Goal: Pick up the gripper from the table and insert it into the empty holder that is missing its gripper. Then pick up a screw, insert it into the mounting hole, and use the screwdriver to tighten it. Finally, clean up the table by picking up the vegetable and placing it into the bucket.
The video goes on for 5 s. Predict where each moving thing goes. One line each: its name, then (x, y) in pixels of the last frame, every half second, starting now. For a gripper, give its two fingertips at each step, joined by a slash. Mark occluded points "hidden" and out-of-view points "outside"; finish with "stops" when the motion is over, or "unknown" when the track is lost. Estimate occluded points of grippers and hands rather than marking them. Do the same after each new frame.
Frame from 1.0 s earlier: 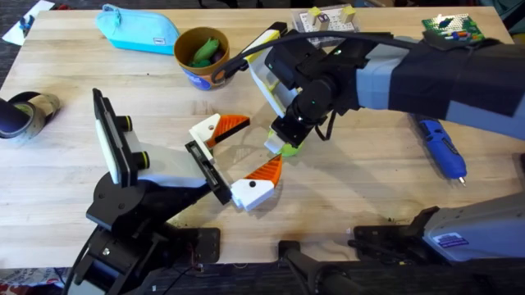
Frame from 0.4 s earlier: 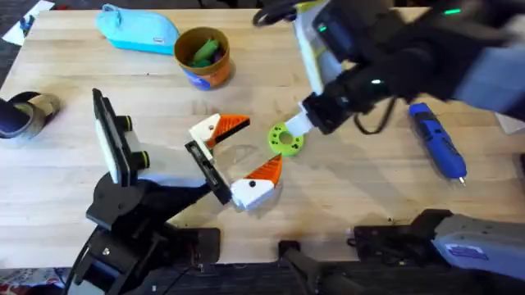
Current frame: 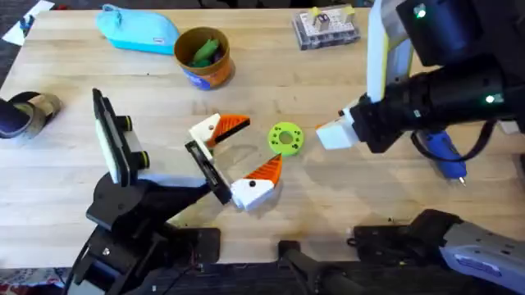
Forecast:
robot's left gripper: (252, 123)/(282, 156) (252, 123)/(282, 156) (252, 123)/(282, 156) (252, 123)/(282, 156) (252, 123)/(282, 156) (252, 123)/(282, 156) (252, 123)/(282, 156) (261, 130)/(287, 169) (263, 133)/(288, 173) stops
robot's right gripper: (321, 131)/(339, 118) (309, 138)/(326, 126) (295, 148)/(310, 138) (291, 149)/(298, 142) (296, 147)/(296, 147) (305, 143)/(305, 143) (277, 90)/(277, 90) (241, 114)/(241, 114) (223, 124)/(223, 124) (223, 130)/(223, 130) (223, 131)/(223, 131)

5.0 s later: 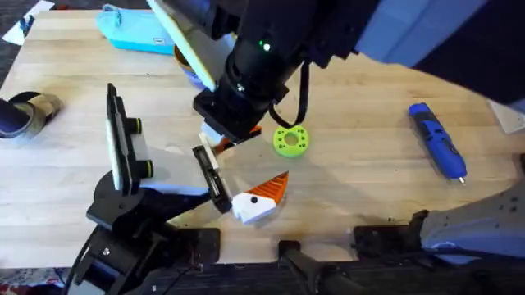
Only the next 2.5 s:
robot's right gripper: (223, 131)/(223, 131) (220, 131)/(220, 131) (219, 131)/(219, 131) (219, 134)/(219, 134) (218, 137)/(221, 133) (211, 140)/(236, 113)

